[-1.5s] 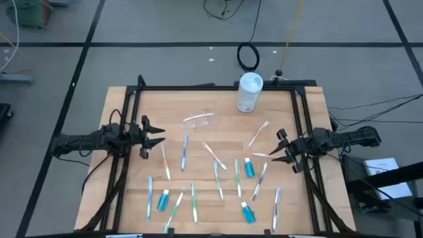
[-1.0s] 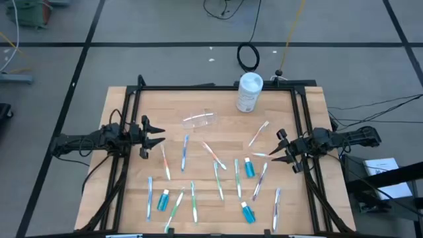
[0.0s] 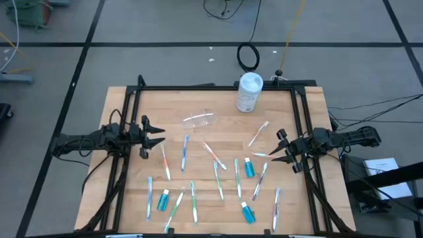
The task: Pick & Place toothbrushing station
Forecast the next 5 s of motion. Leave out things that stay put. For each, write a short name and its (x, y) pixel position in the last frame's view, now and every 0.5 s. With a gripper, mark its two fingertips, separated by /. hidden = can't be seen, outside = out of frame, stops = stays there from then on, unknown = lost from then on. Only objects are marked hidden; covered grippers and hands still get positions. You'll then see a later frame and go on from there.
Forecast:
robot's left gripper: (166, 131)/(166, 139) (166, 131)/(166, 139) (166, 131)/(166, 139) (166, 133)/(166, 139) (165, 129)/(165, 136) (166, 124)/(169, 131) (164, 133)/(169, 138) (156, 155)/(162, 158) (142, 178)/(149, 180) (141, 187)/(149, 188) (144, 191)/(151, 192)
robot's right gripper: (270, 162)/(268, 157) (270, 162)/(268, 157) (270, 162)/(268, 157) (270, 162)/(268, 157) (269, 160)/(267, 156) (261, 158)/(260, 154) (250, 159)/(250, 155) (244, 158)/(244, 154) (242, 149)/(242, 145) stops

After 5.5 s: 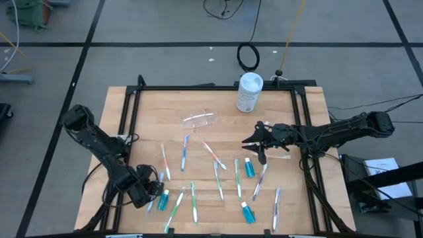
blue and white toothbrush: (155, 193) (155, 194) (156, 194) (156, 194) (157, 194) (156, 194) (153, 184) (166, 158) (179, 131) (192, 110) (189, 106)
robot's left gripper: (149, 187)/(155, 188) (155, 180)/(162, 182) (157, 181)/(163, 184) (160, 178)/(165, 182) (161, 177)/(166, 181) (162, 176)/(164, 178) (165, 175)/(165, 175) (175, 139)/(175, 139) (181, 112)/(182, 112) (207, 99)/(208, 99) (194, 92)/(195, 92)

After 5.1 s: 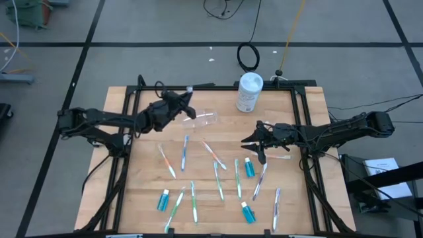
blue and white toothbrush: (187, 106) (185, 114) stops
robot's left gripper: (191, 93)/(192, 93) (191, 105)/(193, 106) (186, 103)/(191, 107) (183, 95)/(189, 100) (184, 95)/(190, 100) (184, 118)/(187, 125) (187, 124)/(191, 130) stops
robot's right gripper: (241, 146)/(241, 142) (241, 146)/(241, 142) (239, 142)/(239, 137) (239, 131)/(240, 126) (233, 134)/(234, 126) (229, 159)/(231, 151) (246, 160)/(251, 155) (244, 163)/(249, 157) (244, 161)/(245, 159) (241, 162)/(242, 159) (246, 166)/(249, 163)

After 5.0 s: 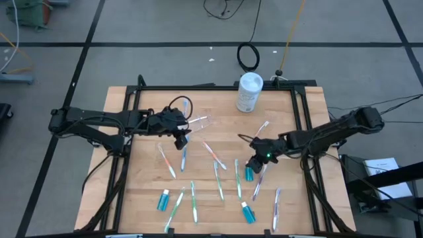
small teal mouthwash bottle: (249, 171) (248, 171) (248, 171) (245, 169) (235, 162) (223, 137) (224, 138) stops
robot's left gripper: (188, 123)/(192, 130) (189, 123)/(192, 130) (188, 122)/(192, 129) (188, 122)/(192, 129) (188, 121)/(192, 128) (200, 126)/(203, 133) (222, 140)/(225, 147) (218, 137)/(221, 143) (219, 136)/(222, 143) (222, 135)/(225, 142) (223, 137)/(224, 141)
robot's right gripper: (246, 166)/(249, 163) (248, 166)/(252, 164) (244, 168)/(247, 166) (240, 168)/(243, 166) (229, 157)/(231, 154) (220, 134)/(221, 131) (221, 137)/(221, 133) stops

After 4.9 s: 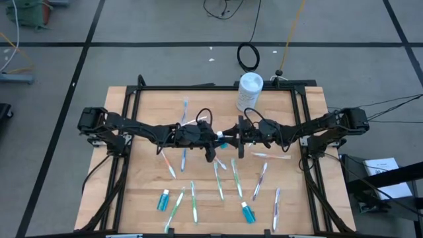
small teal mouthwash bottle: (222, 140) (221, 140) (217, 137) (204, 126) (192, 117) (193, 120) hidden hidden hidden hidden (190, 123)
robot's left gripper: (223, 137)/(224, 141) (222, 137)/(224, 141) (220, 135)/(221, 139) (193, 110)/(197, 113) (191, 111)/(195, 114) (191, 113)/(195, 116) (193, 117)/(196, 120) (192, 116)/(195, 119) (191, 115)/(196, 120) (191, 114)/(196, 118) (189, 112)/(194, 118)
robot's right gripper: (220, 139)/(220, 135) (220, 140)/(220, 135) (221, 142)/(222, 135) (229, 142)/(230, 135) stops

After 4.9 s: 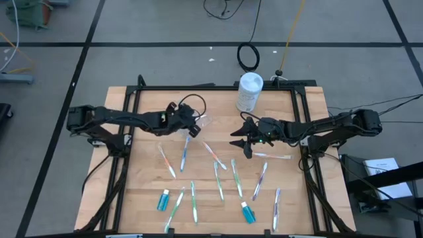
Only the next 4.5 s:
orange and white toothbrush: (258, 134) (258, 134) (258, 134) (258, 134) (258, 134) (259, 132) (240, 125) (229, 117) (206, 103) (200, 100)
robot's left gripper: (191, 112)/(196, 117) (188, 117)/(193, 123) (190, 120)/(195, 126) (190, 119)/(195, 126) (193, 117)/(198, 123) (194, 116)/(198, 123) (194, 116)/(198, 123) (191, 113)/(195, 119) (184, 110)/(189, 116) (183, 112)/(188, 118)
robot's right gripper: (229, 142)/(230, 135) (232, 144)/(233, 137) (251, 131)/(257, 128) (257, 128)/(264, 128) (259, 128)/(265, 129) (261, 129)/(262, 129) (234, 125)/(234, 125) (230, 112)/(231, 112) (202, 99)/(203, 98) (199, 94)/(199, 94)

